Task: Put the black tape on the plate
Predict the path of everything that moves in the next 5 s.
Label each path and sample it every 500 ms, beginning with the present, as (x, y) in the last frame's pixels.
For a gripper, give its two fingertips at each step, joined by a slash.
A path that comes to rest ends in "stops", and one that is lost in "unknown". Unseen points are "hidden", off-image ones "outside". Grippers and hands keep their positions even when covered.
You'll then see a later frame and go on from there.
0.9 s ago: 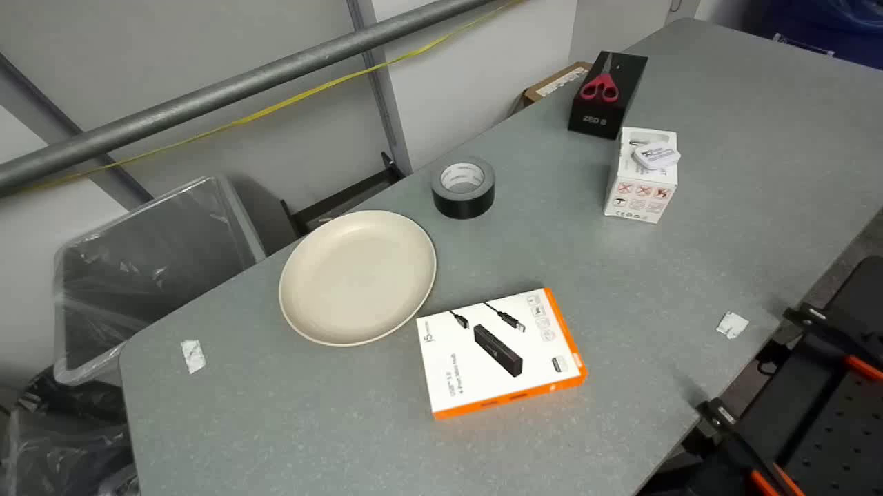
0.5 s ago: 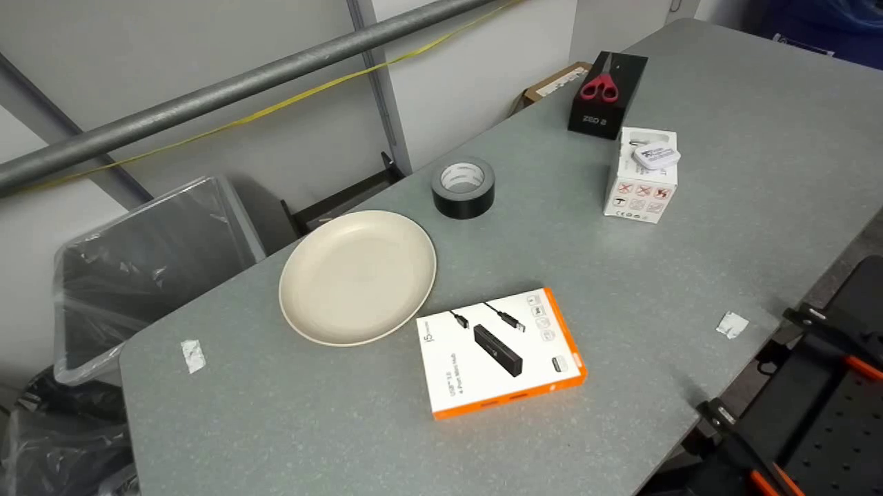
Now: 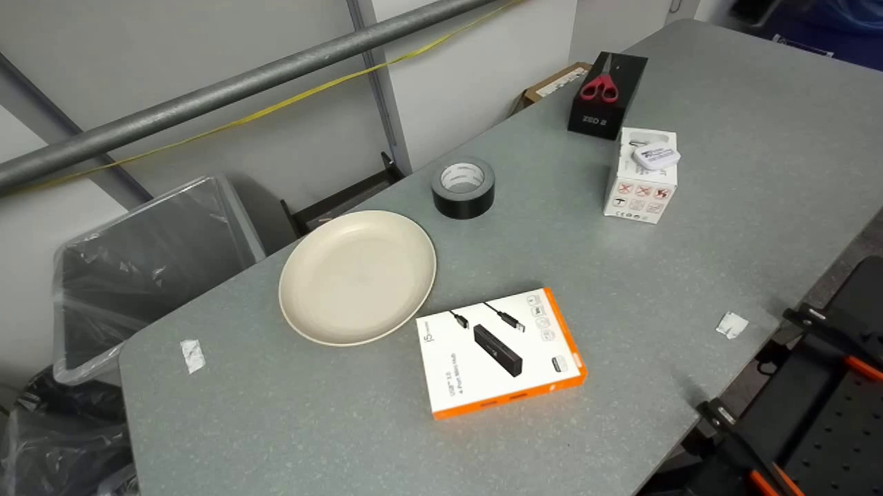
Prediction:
black tape roll: (464, 187) (464, 187) (464, 187) (464, 187) (464, 187) (464, 187) (463, 187) (462, 187) (435, 181) (378, 195) (356, 240)
black robot gripper: outside (574, 63)/(635, 43) (530, 85)/(591, 66) (476, 129)/(534, 111) (444, 159)/(498, 141) (426, 175)/(478, 158) (417, 193)/(459, 178) (421, 205)/(446, 192) (404, 196)/(419, 186) (348, 214)/(362, 203) (327, 263)/(340, 250)

